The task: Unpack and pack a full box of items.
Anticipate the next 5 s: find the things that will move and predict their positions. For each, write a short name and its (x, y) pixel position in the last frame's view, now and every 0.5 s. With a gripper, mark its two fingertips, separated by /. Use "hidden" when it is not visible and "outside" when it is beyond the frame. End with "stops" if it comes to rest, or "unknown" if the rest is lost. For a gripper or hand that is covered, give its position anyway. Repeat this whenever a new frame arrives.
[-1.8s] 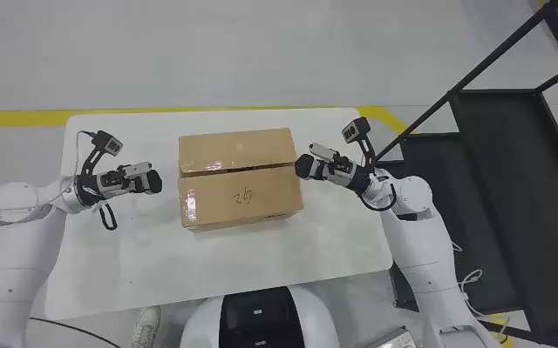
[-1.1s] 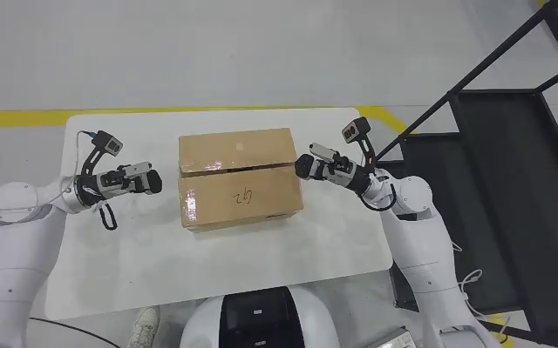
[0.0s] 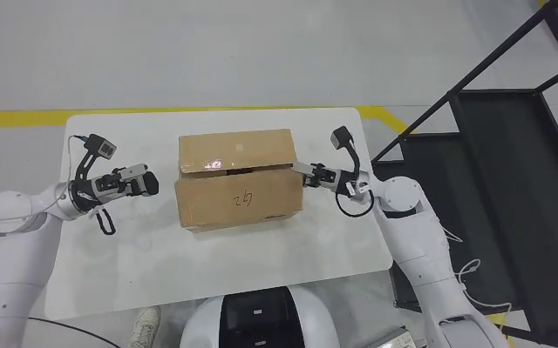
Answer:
brown cardboard box: (240, 179) (240, 184) (240, 189) (241, 193) (243, 192) (244, 189) (244, 187) (244, 187) (244, 187) (244, 186) (245, 178)
robot's left gripper: (161, 181)/(143, 167) (165, 182)/(148, 169) (172, 183)/(158, 175) (180, 185)/(171, 171) (188, 170)/(170, 155) (191, 139)/(167, 123) (200, 110)/(179, 86) (215, 137)/(202, 114) (201, 177)/(181, 164) (196, 193)/(174, 187) (197, 200)/(176, 194)
robot's right gripper: (293, 165)/(294, 174) (303, 223)/(294, 218) (262, 265)/(278, 250) (257, 260)/(275, 247) (260, 261)/(277, 248) (264, 257)/(279, 245) (271, 251)/(285, 242) (277, 239)/(283, 234) (294, 167)/(285, 195) (297, 139)/(287, 171) (304, 91)/(289, 122)

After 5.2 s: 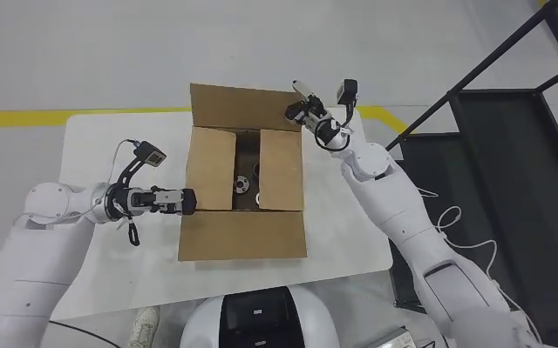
brown cardboard box: (245, 175) (245, 178) (243, 185) (237, 197) (238, 189) stops
hollow metal cylinder: (262, 172) (262, 172) (260, 176) (257, 184) (257, 184) hidden hidden hidden hidden hidden hidden
metal flange with holes: (241, 184) (241, 184) (239, 188) (235, 197) (235, 197) (235, 197) (235, 197) hidden hidden hidden hidden
silver metal ring: (263, 199) (263, 199) (262, 203) (259, 211) (259, 211) (259, 211) (259, 211) hidden hidden hidden hidden
robot's left gripper: (200, 202)/(179, 196) (200, 202)/(179, 197) (202, 205)/(181, 201) (201, 206)/(176, 203) (186, 193)/(162, 191) (167, 185)/(135, 185) (168, 186)/(135, 186) (166, 178)/(134, 174) (167, 180)/(137, 178) (171, 182)/(141, 181) (169, 183)/(137, 182)
robot's right gripper: (296, 80)/(289, 109) (286, 79)/(292, 106) (272, 91)/(284, 116) (249, 104)/(264, 125) (255, 100)/(257, 122) (225, 177)/(240, 187) (218, 180)/(236, 190) (201, 198)/(229, 206) (193, 193)/(223, 202) (203, 194)/(237, 201) (193, 188)/(219, 201)

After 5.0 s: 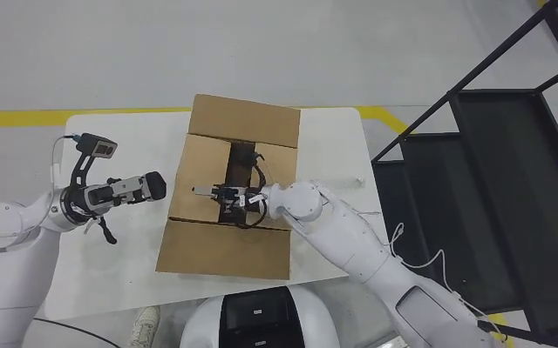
robot's left gripper: (169, 183)/(137, 182) (164, 180)/(117, 186) (156, 166)/(102, 172) (145, 158)/(93, 165) (114, 156)/(44, 178) (160, 176)/(122, 185) (156, 160)/(144, 143) (158, 167)/(144, 139) (174, 175)/(162, 146) (191, 168)/(180, 152) (240, 170)/(252, 159)
robot's right gripper: (193, 188)/(219, 201) (189, 188)/(197, 201) (134, 214)/(154, 219) (125, 207)/(156, 207) (159, 219)/(184, 217) (240, 213)/(243, 212) (280, 207)/(273, 206) (277, 205)/(274, 205) (266, 209)/(266, 207) (272, 202)/(271, 201) (293, 196)/(288, 200)

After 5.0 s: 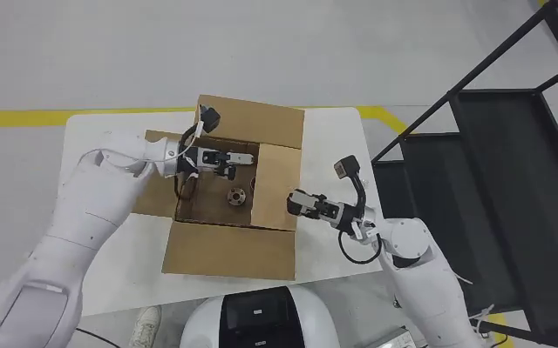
robot's left gripper: (240, 170)/(252, 159) (257, 168)/(274, 155) (286, 181)/(292, 157) (305, 188)/(310, 163) (293, 159)/(297, 136) (239, 148)/(226, 137) (208, 174)/(185, 168) (189, 186)/(154, 180) (186, 191)/(148, 189) stops
robot's right gripper: (293, 196)/(288, 200) (294, 200)/(289, 204) (287, 215)/(283, 212) (286, 232)/(286, 221) (312, 205)/(319, 211) (308, 191)/(318, 207) (293, 185)/(307, 204) (287, 172)/(300, 188) (244, 184)/(280, 184) (233, 183)/(277, 181) (234, 182)/(278, 181)

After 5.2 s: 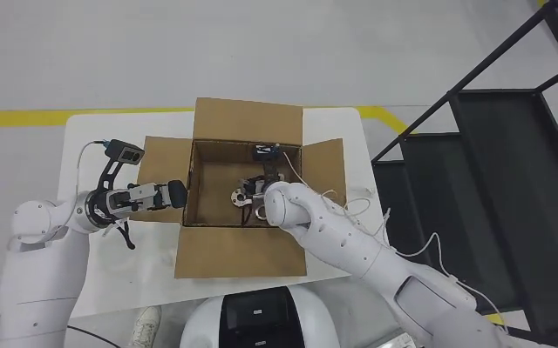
hollow metal cylinder: (261, 184) (261, 184) (254, 183) (266, 178) (312, 159) (355, 161) (363, 185) (355, 206) (357, 213) (359, 212) (361, 211)
robot's right gripper: (236, 181)/(280, 180) (251, 180)/(269, 180) (243, 176)/(260, 177) (262, 171)/(279, 173) (311, 151)/(327, 155) (372, 147)/(385, 157) (364, 174)/(377, 183) (343, 200)/(357, 208) (344, 204)/(358, 212) (358, 202)/(371, 211) (358, 200)/(371, 209)

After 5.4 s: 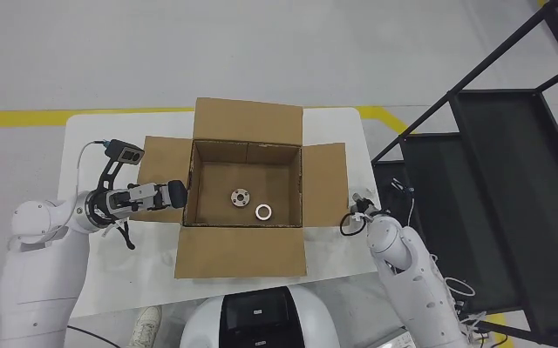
robot's right gripper: (352, 193)/(382, 216) (372, 164)/(406, 192) (297, 153)/(341, 153) (233, 193)/(280, 185) (228, 196)/(274, 189) (228, 196)/(274, 189) (228, 196)/(274, 189) (219, 198)/(264, 184) (210, 208)/(252, 187) (218, 204)/(254, 192) (223, 202)/(255, 194)

